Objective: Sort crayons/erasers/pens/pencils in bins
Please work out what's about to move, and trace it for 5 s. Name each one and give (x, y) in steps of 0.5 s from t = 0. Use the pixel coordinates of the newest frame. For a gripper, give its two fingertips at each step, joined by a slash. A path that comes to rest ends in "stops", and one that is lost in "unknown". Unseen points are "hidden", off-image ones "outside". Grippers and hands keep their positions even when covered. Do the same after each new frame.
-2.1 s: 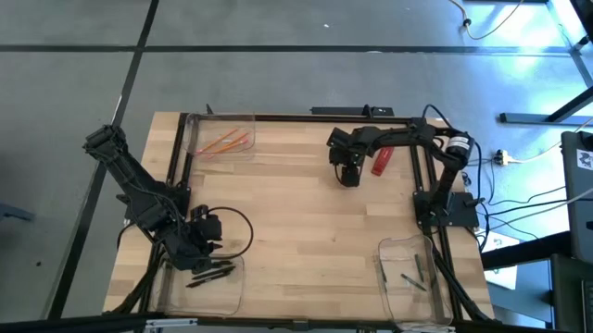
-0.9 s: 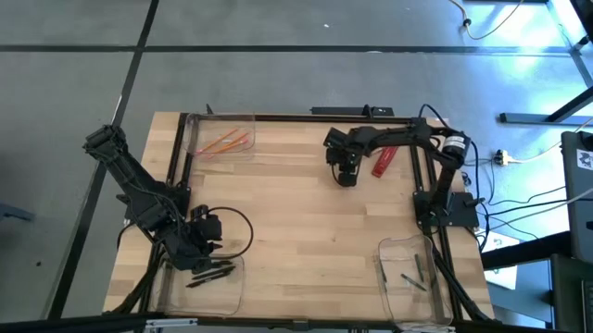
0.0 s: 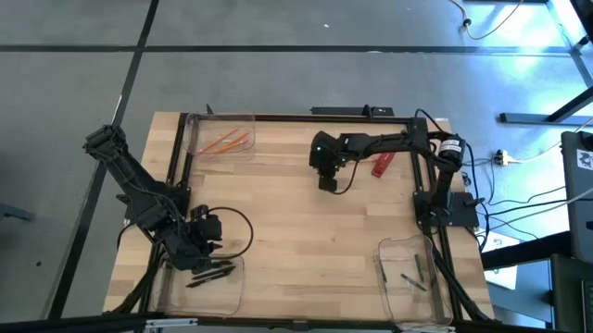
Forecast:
orange pencil: (352, 163) (352, 163) (352, 163) (352, 163) (352, 163) (352, 163) (352, 163) (352, 163) (352, 163) (349, 167) (344, 177)
robot's left gripper: (221, 241)/(221, 247) (221, 241)/(222, 246) (224, 237)/(225, 243) (226, 234)/(227, 239) (233, 222)/(234, 227) (235, 215)/(237, 221) stops
robot's right gripper: (318, 174)/(318, 171) (333, 166)/(334, 163) (357, 165)/(358, 162) (352, 165)/(353, 162) (343, 161)/(346, 154) (336, 157)/(342, 146) (336, 162)/(340, 152) (339, 168)/(341, 158) (340, 168)/(342, 161) (340, 165)/(340, 164) (329, 177)/(329, 177)

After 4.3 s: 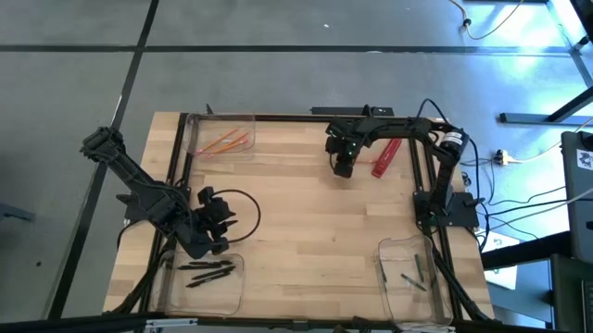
orange pencil: (351, 164) (346, 173) (341, 182) (335, 191) (335, 191) (335, 191) (335, 191) (335, 190) (335, 188) (335, 185) (335, 183)
robot's right gripper: (341, 165)/(341, 164) (335, 170)/(335, 170) (322, 184)/(322, 184) (329, 178)/(329, 178) (348, 184)/(348, 184) (361, 190)/(361, 189) (361, 193)/(364, 183) (359, 190)/(361, 180) (360, 194)/(362, 184) (360, 190)/(360, 189) (358, 190)/(358, 189)

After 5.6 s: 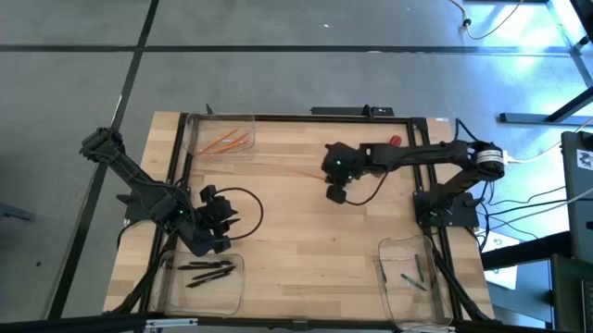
orange pencil: (307, 174) (266, 156) (231, 136) (223, 132) (222, 132) (226, 156) stops
robot's left gripper: (238, 214)/(239, 219) (233, 210)/(234, 216) (222, 197)/(223, 202) (220, 186)/(222, 192) (220, 186)/(222, 192) (220, 186)/(222, 192) (220, 193)/(221, 199) (217, 184)/(217, 184) (214, 180)/(214, 180) (208, 183)/(208, 183) (218, 182)/(218, 182)
robot's right gripper: (327, 183)/(327, 182) (284, 162)/(284, 160) (249, 137)/(249, 135) (244, 136)/(244, 135) (245, 139)/(245, 138) (245, 141)/(246, 135) (253, 137)/(254, 135) (289, 160)/(289, 160) (335, 176)/(335, 176) (357, 190)/(357, 190) (381, 190)/(380, 190)

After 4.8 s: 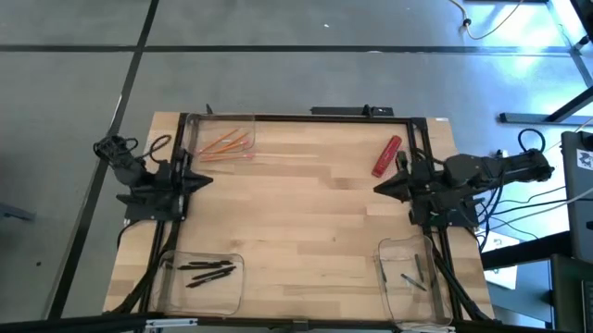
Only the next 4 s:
robot's left gripper: (213, 181)/(213, 181) (225, 188)/(225, 188) (232, 192)/(232, 192) (233, 188)/(233, 188) stops
robot's right gripper: (373, 190)/(373, 190) (389, 190)/(389, 189) (385, 193)/(385, 193) (376, 209)/(376, 209) stops

